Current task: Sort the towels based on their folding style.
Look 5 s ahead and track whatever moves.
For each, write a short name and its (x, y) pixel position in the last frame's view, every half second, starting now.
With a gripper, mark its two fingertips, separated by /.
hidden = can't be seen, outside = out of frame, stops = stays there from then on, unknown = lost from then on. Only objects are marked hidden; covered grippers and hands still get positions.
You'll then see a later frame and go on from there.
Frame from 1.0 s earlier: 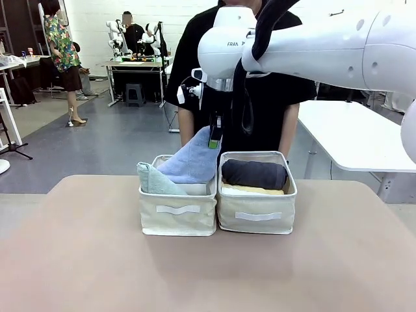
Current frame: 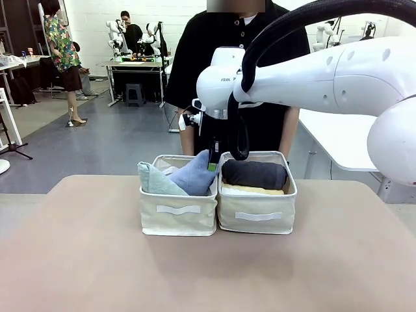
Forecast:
robot's right gripper: (211, 168)/(211, 170) (209, 170)/(210, 177) (209, 169)/(210, 178) (208, 164)/(209, 177) (216, 144)/(216, 158) (295, 119)/(290, 139) (346, 124)/(336, 147) (337, 124)/(328, 147) (386, 82)/(387, 104) outside outside

